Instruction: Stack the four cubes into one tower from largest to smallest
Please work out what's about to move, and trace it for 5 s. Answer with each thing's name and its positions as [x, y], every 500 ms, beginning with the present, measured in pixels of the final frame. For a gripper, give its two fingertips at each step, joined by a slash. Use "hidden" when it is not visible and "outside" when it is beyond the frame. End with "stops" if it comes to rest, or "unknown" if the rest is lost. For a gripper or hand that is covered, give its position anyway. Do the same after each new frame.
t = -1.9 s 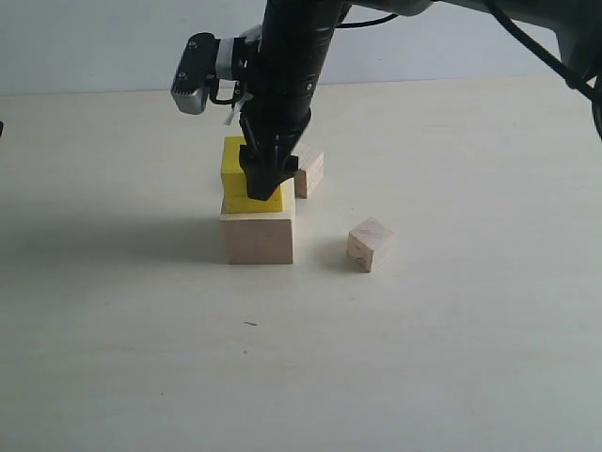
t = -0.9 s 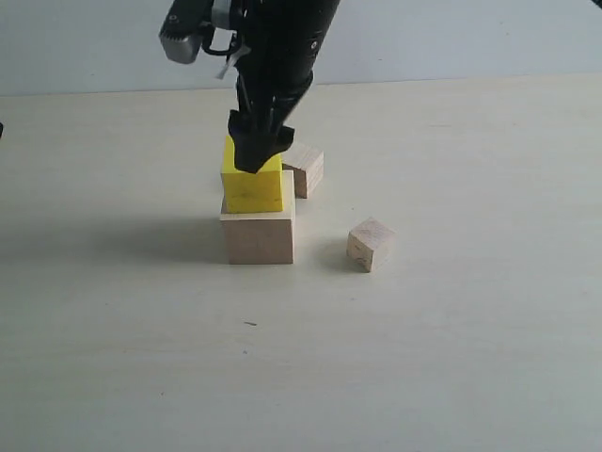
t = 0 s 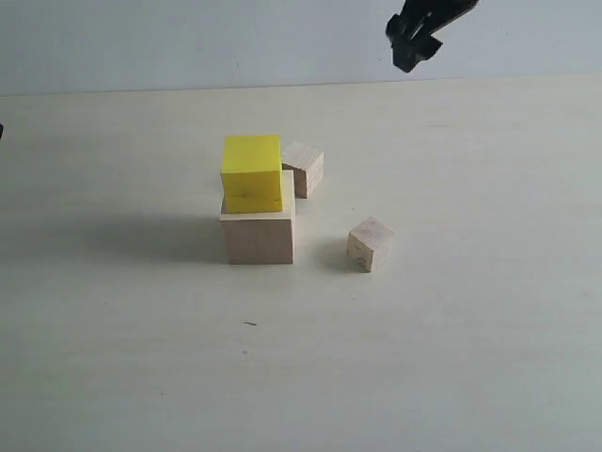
medium wooden cube: [300, 169] [300, 169] [300, 169] [300, 169] [300, 169] [300, 169] [300, 169] [300, 169] [303, 169] [308, 168] [313, 167]
robot's left gripper: outside outside/[2, 141] outside/[5, 139] outside/[3, 141] outside outside outside outside stops
robot's right gripper: [399, 70]/[438, 17] [401, 56]/[452, 42] [357, 74]/[402, 79] [312, 98]/[346, 93] [288, 127]/[323, 113] [287, 146]/[319, 130] [288, 149]/[317, 129] [288, 151]/[315, 131] [289, 171]/[316, 152] [291, 175]/[315, 157] [297, 176]/[319, 160]

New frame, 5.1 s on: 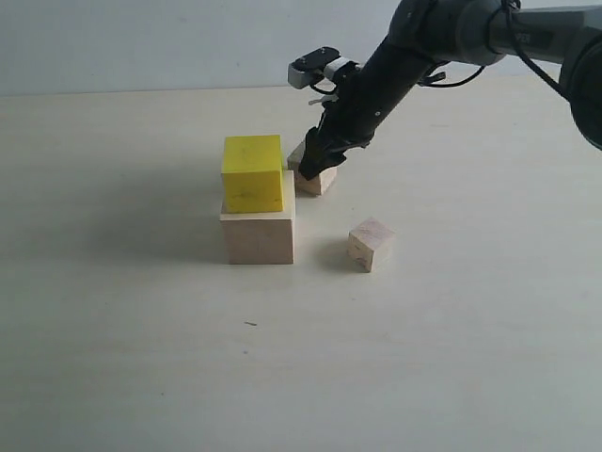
medium wooden cube: [313, 167] [343, 115] [358, 86] [338, 95] [300, 74] [274, 74] [252, 119] [248, 118] [254, 114] [252, 120] [251, 131]
robot's right gripper: [302, 174]/[324, 157] [342, 128]/[365, 110] [358, 80]/[374, 68] [353, 84]/[365, 68] [275, 102]/[287, 68] [275, 87]/[284, 51] [260, 141]/[266, 101] [259, 124]/[267, 87] [257, 126]/[266, 92] [254, 135]/[262, 103] [252, 145]/[260, 113]

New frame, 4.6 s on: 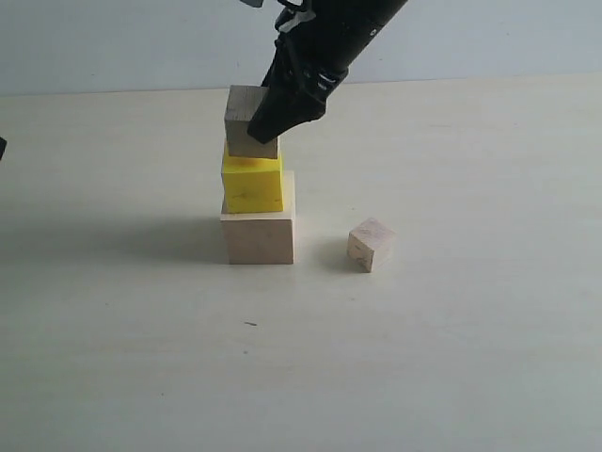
robot's right gripper: [254, 136]/[262, 103] [251, 145]/[259, 113] [251, 145]/[258, 112] [248, 139]/[256, 106] [248, 139]/[256, 106] [250, 145]/[256, 112] [248, 144]/[256, 105] [247, 143]/[256, 103] [237, 134]/[250, 97] [235, 133]/[249, 96] [233, 106]/[246, 66]

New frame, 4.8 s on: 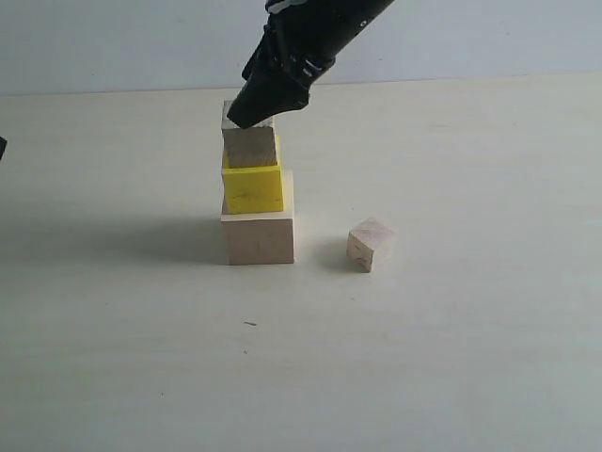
robot's left gripper: outside outside outside outside outside/[0, 115] outside/[4, 101] outside/[9, 98] outside/[9, 97] outside/[9, 93] stops
robot's right gripper: [234, 121]/[247, 83] [253, 68]/[258, 46] [348, 57]/[351, 52] [438, 121]/[438, 121] [483, 120]/[483, 120] [430, 231]/[430, 231] [411, 241]/[413, 240] [377, 259]/[413, 237] [352, 237]/[388, 215] [359, 222]/[392, 203] [351, 198]/[386, 175]

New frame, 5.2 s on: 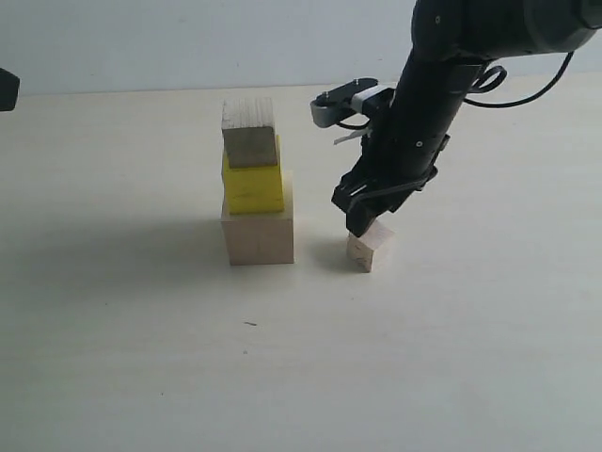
small wooden cube: [371, 244] [374, 242] [379, 239] [381, 238] [382, 238] [381, 238] [380, 238] hidden hidden hidden hidden
robot's left gripper: outside/[13, 93] outside/[13, 93] outside/[13, 93] outside/[13, 93] outside/[20, 116] stops
robot's right gripper: [351, 230]/[384, 207] [352, 254]/[381, 227] [355, 252]/[384, 224] [353, 240]/[386, 212] [355, 227]/[389, 196] [363, 243]/[386, 207] [370, 253]/[391, 216] [375, 261]/[390, 235] [377, 241]/[392, 214] [359, 144]/[385, 129] [364, 96]/[392, 80]

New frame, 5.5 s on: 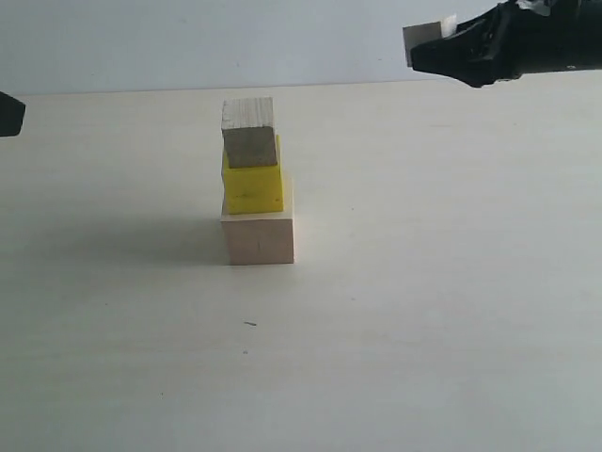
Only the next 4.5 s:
small wooden cube: [430, 41] [353, 57] [310, 40] [268, 37] [242, 60] [241, 77] [243, 86] [243, 86] [241, 85] [238, 84]
robot's left gripper: outside/[19, 119] outside/[18, 119] outside/[16, 120] outside/[21, 139] outside/[21, 133] outside/[21, 133] outside/[20, 130] stops
robot's right gripper: [410, 57]/[429, 43] [351, 72]/[360, 58] [291, 66]/[300, 46] [270, 46]/[279, 21] [231, 89]/[236, 61] [234, 105]/[238, 77] [235, 110]/[238, 82] [235, 110]/[238, 82] [234, 105]/[238, 77] [223, 115]/[225, 84]

